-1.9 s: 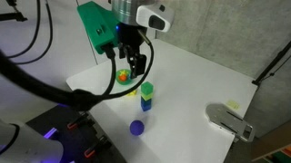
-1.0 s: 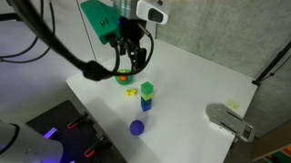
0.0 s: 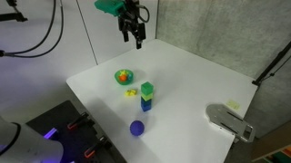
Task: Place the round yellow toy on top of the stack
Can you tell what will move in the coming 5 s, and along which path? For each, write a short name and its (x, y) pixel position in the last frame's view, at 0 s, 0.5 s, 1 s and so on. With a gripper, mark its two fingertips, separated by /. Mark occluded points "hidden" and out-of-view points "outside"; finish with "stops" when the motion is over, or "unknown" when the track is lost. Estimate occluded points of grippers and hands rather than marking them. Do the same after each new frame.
gripper: (139, 48)/(127, 41) (139, 47)/(128, 41) (139, 48)/(128, 43) (137, 49)/(126, 44) (132, 52)/(122, 48) (129, 59)/(120, 54) (127, 65)/(118, 60) (129, 69)/(121, 65) (131, 71)/(122, 67) stops

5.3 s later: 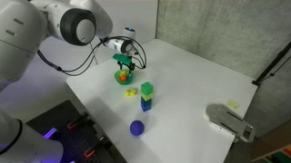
yellow spiky round toy: (124, 73) (124, 73) (123, 73) (123, 73) (123, 73) (123, 73) (123, 73) (123, 73) (124, 70) (128, 65) (135, 60)
gripper: (129, 73)/(121, 69) (126, 72)/(123, 71) (125, 71)/(125, 70) (125, 71)/(124, 70) (128, 72)/(121, 69) (128, 73)/(120, 69) (126, 73)/(121, 71) (124, 72)/(123, 72) (125, 68)/(123, 68) (129, 61)/(127, 61) (136, 57)/(134, 56)

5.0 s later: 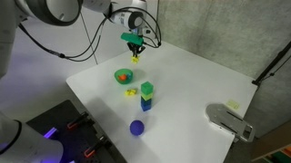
yellow spiky round toy: (135, 60) (143, 59) (150, 66) (152, 70) (151, 71) (151, 71) (151, 73) (149, 75) (148, 78) (147, 82) (147, 83)
gripper: (136, 57)/(134, 56) (144, 56)/(142, 56) (150, 62)/(148, 62) (152, 67)/(151, 66) (151, 68)/(149, 67) (151, 68)/(150, 68) (152, 70)/(150, 69) (149, 72)/(147, 71) (149, 76)/(148, 75) (148, 79)/(146, 78) (147, 80)/(146, 79)

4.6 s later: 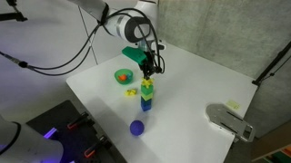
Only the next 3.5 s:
yellow spiky round toy: (147, 82) (147, 83) (145, 86) (143, 116) stops
gripper: (148, 79)/(146, 78) (147, 80)/(146, 79) (147, 82)/(144, 79) (150, 82)/(141, 75) (151, 78)/(141, 71) (147, 67)/(135, 61) (135, 57)/(122, 52) (123, 51)/(110, 44)

